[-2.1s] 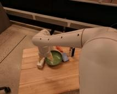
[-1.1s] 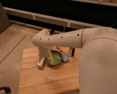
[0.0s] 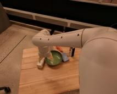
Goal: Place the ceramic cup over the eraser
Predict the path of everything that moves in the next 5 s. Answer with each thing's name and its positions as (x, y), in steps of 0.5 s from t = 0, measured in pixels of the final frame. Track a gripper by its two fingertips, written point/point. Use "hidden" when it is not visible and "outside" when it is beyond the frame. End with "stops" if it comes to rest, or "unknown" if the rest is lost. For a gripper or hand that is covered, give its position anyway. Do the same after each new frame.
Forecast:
white ceramic cup: (50, 46) hidden (50, 46) (50, 46) (50, 46) (50, 46) (50, 46) (50, 46) (50, 46) (50, 46) (51, 43)
robot's right gripper: (41, 62)/(52, 61) (44, 57)/(55, 55) (52, 49)/(62, 47) (52, 49)/(62, 47) (49, 43)/(58, 40) (49, 45)/(57, 41) (48, 44)/(56, 41) (46, 45)/(54, 43) (46, 46)/(53, 44) (48, 46)/(52, 45) (51, 42)/(51, 42)

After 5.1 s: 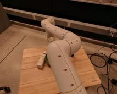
white ceramic cup: (51, 42) (54, 35) (67, 36) (72, 43) (70, 41) (71, 40) (76, 39) (76, 40) (75, 41) (74, 42) (73, 44)
robot's right gripper: (51, 41)/(51, 41) (54, 33)/(55, 32) (66, 34)/(67, 34) (71, 40)/(72, 40) (70, 39)/(71, 40) (71, 36)/(72, 36) (78, 37)/(78, 37) (77, 38)/(78, 38) (77, 39)/(78, 39) (75, 40)/(75, 40) (73, 41)/(74, 41)

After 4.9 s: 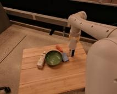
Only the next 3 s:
white ceramic cup: (73, 44) (73, 44) (73, 46) (74, 48) (72, 50) (72, 51) (72, 51)
robot's right gripper: (73, 41)/(74, 41) (73, 41)/(74, 41) (74, 42)/(75, 43) (74, 45)/(75, 45) (72, 47)/(73, 47) (72, 48)/(73, 48) (70, 47)/(76, 49)

